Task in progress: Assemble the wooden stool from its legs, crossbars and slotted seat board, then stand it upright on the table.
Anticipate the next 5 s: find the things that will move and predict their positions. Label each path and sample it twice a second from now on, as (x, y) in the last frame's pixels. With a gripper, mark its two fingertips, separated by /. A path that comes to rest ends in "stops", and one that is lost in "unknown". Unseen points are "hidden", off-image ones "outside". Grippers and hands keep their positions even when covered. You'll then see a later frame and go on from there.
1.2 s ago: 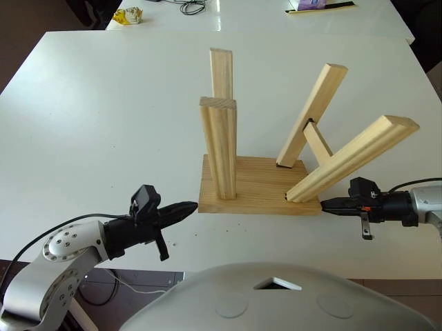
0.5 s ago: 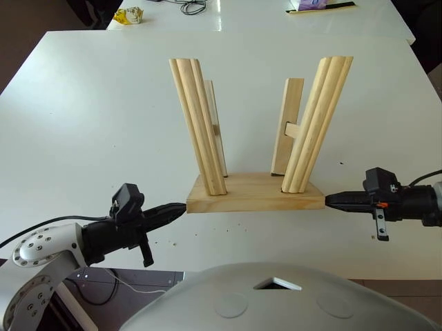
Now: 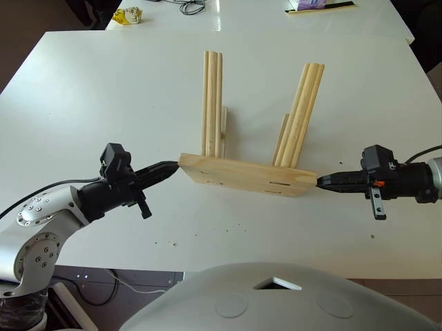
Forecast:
wooden stool: (254, 139) (250, 134) (247, 141) (247, 143) (247, 143) (247, 143) (251, 138) (246, 118) (229, 79) (269, 61) (230, 70)
left gripper: (178, 163)/(179, 165) (182, 165)/(183, 168) (172, 170)/(180, 183) (162, 177)/(170, 198) (182, 176)/(193, 197) (191, 179)/(201, 199) (187, 171)/(194, 185) (174, 147)/(176, 151) (146, 99)/(140, 87) (100, 52)/(98, 44) (111, 59)/(108, 52)
right gripper: (316, 181)/(316, 185) (318, 163)/(318, 168) (311, 165)/(313, 183) (314, 170)/(311, 195) (297, 171)/(289, 197) (293, 173)/(284, 194) (304, 170)/(296, 188) (306, 150)/(299, 157) (294, 103)/(289, 90) (321, 61)/(323, 45) (275, 70)/(273, 52)

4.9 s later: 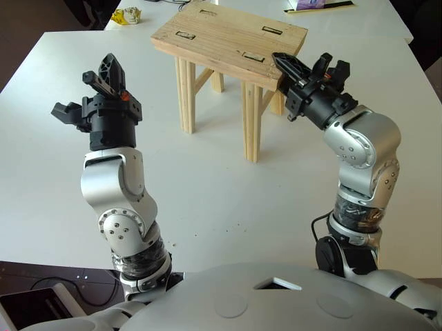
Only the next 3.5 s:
left gripper: (112, 59)/(110, 53) (110, 59)/(99, 49) (143, 92)/(149, 83) (117, 88)/(141, 81) (99, 58)/(130, 49) (90, 34)/(123, 24) (84, 8)/(118, 4) (74, 0)/(111, 0)
right gripper: (274, 70)/(272, 54) (279, 70)/(278, 47) (308, 79)/(305, 64) (326, 64)/(349, 64) (338, 30)/(371, 34) (344, 8)/(380, 12) (364, 1)/(407, 2) (372, 0)/(421, 0)

